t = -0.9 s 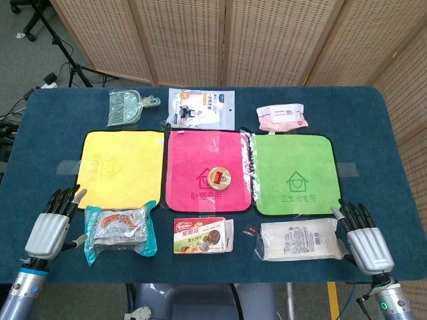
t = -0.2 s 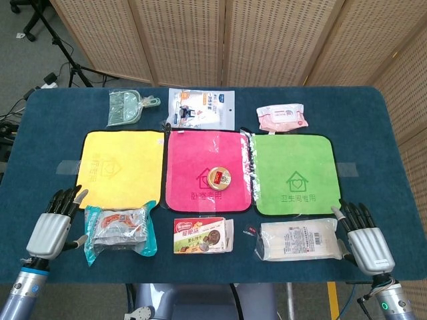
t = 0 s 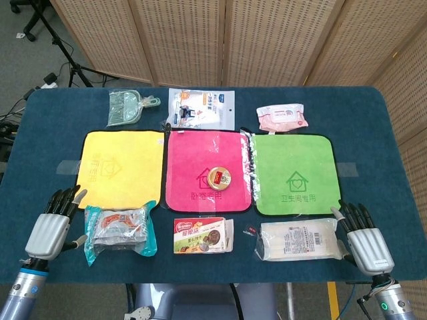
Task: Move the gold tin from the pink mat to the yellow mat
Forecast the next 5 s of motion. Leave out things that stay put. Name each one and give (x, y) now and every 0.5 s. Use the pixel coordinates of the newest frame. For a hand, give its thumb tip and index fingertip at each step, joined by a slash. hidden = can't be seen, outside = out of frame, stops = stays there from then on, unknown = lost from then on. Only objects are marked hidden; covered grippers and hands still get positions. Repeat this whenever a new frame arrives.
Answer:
round gold tin: (219, 178) (219, 178) (219, 178) (219, 178) (219, 178) (219, 178) (219, 178) (211, 178) (189, 177) (166, 177) (154, 177)
left robot hand: (87, 236)/(87, 190) (91, 239)/(92, 193) (95, 229)/(99, 187) (125, 200)/(147, 171) (178, 191)/(194, 171) (210, 190)/(228, 179) (218, 190)/(238, 185) (209, 189)/(229, 185) (187, 188)/(208, 181) (165, 188)/(183, 179) (146, 190)/(164, 181)
right robot hand: (338, 240)/(332, 207) (340, 241)/(333, 207) (341, 240)/(336, 207) (344, 238)/(340, 204) (355, 232)/(353, 198) (365, 229)/(366, 195) (369, 229)/(371, 194) (366, 231)/(367, 196) (360, 232)/(360, 198) (356, 233)/(354, 199) (352, 234)/(350, 201)

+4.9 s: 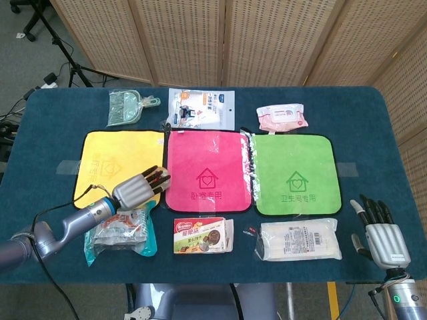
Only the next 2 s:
round gold tin: (159, 178) (133, 173) (126, 171) stops
left robot hand: (152, 190)/(169, 183) (123, 192)/(141, 176) (87, 194)/(105, 173) (89, 212)/(98, 178) (90, 227)/(92, 182)

